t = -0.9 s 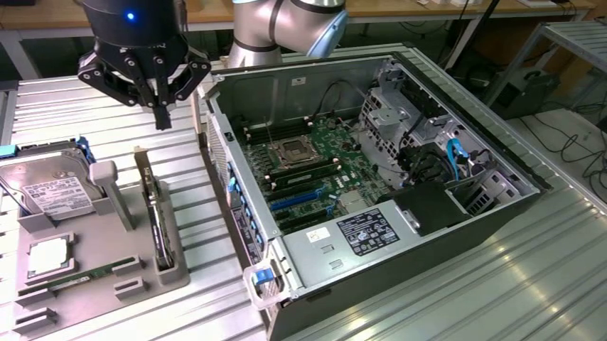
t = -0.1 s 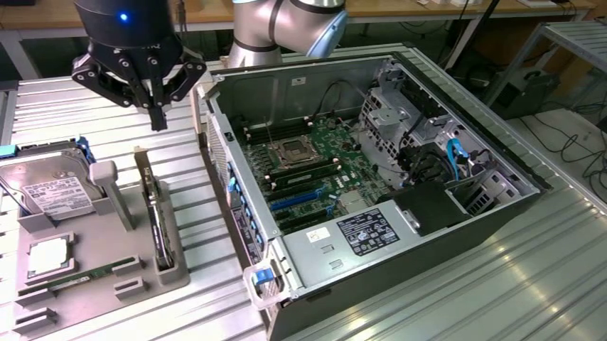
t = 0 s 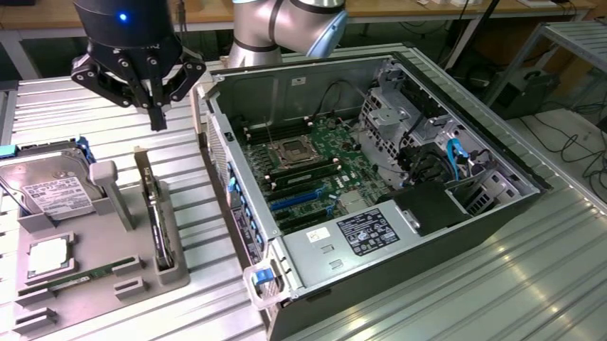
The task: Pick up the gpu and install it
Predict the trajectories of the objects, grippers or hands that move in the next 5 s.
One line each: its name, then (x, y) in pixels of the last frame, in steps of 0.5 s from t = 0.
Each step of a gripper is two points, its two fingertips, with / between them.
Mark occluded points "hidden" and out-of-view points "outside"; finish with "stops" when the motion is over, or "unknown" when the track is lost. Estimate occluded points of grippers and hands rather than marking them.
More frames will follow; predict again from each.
gripper: (160, 126)/(160, 126) (158, 126)/(157, 126) (153, 127)/(152, 128) (147, 129)/(146, 129) (142, 131)/(141, 131) (136, 133)/(135, 133) (130, 136)/(130, 136) (127, 145)/(126, 145) (126, 152)/(125, 152) stops

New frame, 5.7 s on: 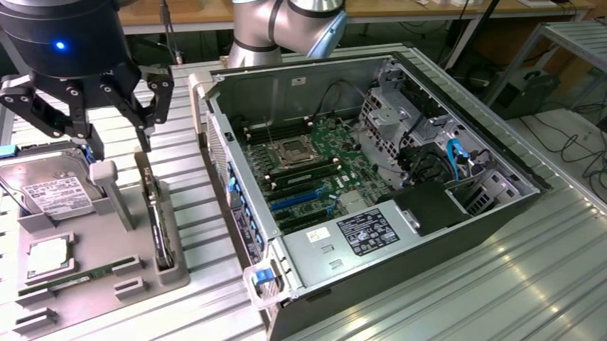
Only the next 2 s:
gripper: (143, 149)/(106, 155) (154, 148)/(95, 158) (155, 151)/(98, 162) (156, 154)/(100, 164) (156, 155)/(100, 166)

